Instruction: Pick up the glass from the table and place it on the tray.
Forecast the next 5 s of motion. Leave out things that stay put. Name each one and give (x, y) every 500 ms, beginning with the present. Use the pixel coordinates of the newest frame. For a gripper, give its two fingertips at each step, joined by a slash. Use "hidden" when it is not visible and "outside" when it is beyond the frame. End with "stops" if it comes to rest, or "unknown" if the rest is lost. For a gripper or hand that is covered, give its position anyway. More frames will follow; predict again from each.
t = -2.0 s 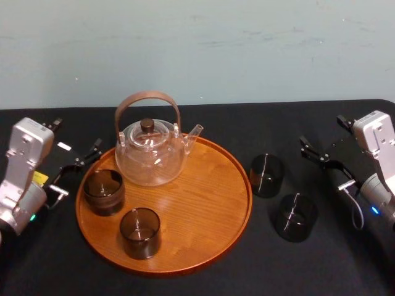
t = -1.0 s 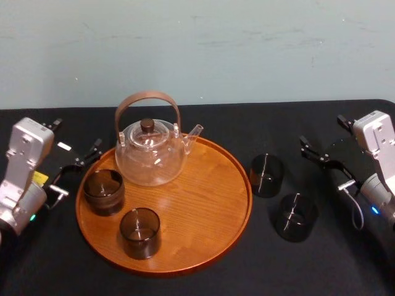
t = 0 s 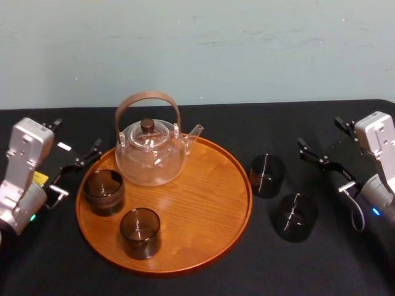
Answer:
robot's right gripper: (302, 137)/(336, 119) (293, 151)/(326, 131) (274, 176)/(306, 154) (268, 200)/(298, 178) (268, 211)/(298, 189) (280, 205)/(311, 183) (289, 214)/(321, 193) (290, 219)/(322, 199) (287, 223)/(318, 205) (287, 223)/(318, 205) (285, 220)/(315, 202)

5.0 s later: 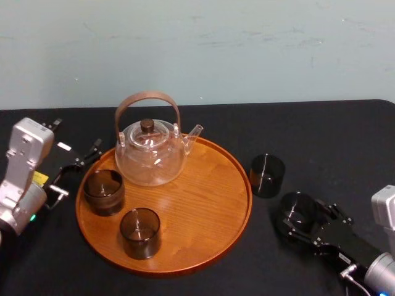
dark tinted glass: (296, 216) (295, 214) (291, 212) (292, 212) (292, 212) (292, 212) (292, 212) (288, 208) (271, 203) (243, 204) (221, 207)
robot's right gripper: (285, 220)/(315, 202) (276, 216)/(304, 198) (272, 214)/(300, 197) (273, 213)/(299, 197) (273, 213)/(299, 198) (273, 213)/(299, 198) (273, 213)/(299, 198) (271, 210)/(297, 194) (253, 207)/(278, 187) (223, 210)/(246, 188) (201, 215)/(223, 191)

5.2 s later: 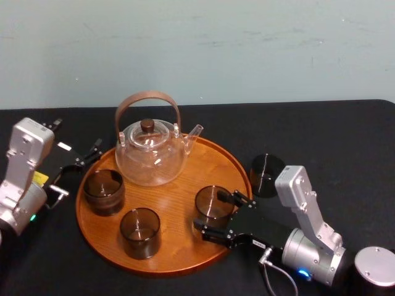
dark tinted glass: (214, 210) (202, 215) (198, 218) (196, 219) stops
robot's right gripper: (195, 217)/(217, 194) (184, 223)/(205, 199) (179, 225)/(200, 201) (177, 227)/(198, 203) (177, 227)/(198, 203) (177, 229)/(200, 202) (189, 222)/(213, 195) (204, 228)/(228, 200) (230, 222)/(257, 197) (267, 204)/(295, 185) (277, 191)/(305, 175)

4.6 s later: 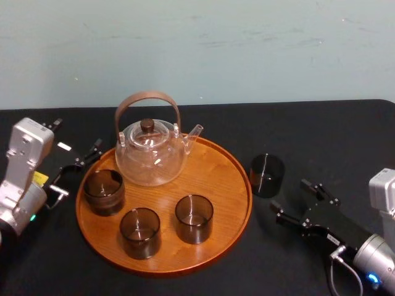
robot's right gripper: (272, 201)/(300, 182) (277, 189)/(305, 173) (270, 186)/(298, 170) (265, 182)/(292, 166) (259, 174)/(284, 158) (253, 172)/(278, 155) (252, 172)/(277, 155) (250, 170)/(274, 154) stops

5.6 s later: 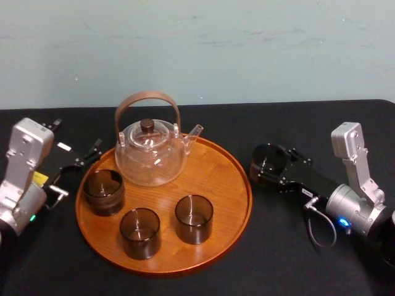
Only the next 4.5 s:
dark tinted glass: (268, 165) (253, 160) (238, 155) (223, 162) (221, 168) stops
robot's right gripper: (254, 163)/(277, 148) (242, 158)/(264, 141) (222, 155)/(244, 137) (210, 162)/(230, 144) (206, 168)/(226, 149) (206, 168)/(228, 148) (213, 165)/(235, 144) (234, 162)/(259, 141) (277, 156)/(305, 139) (283, 153)/(312, 137)

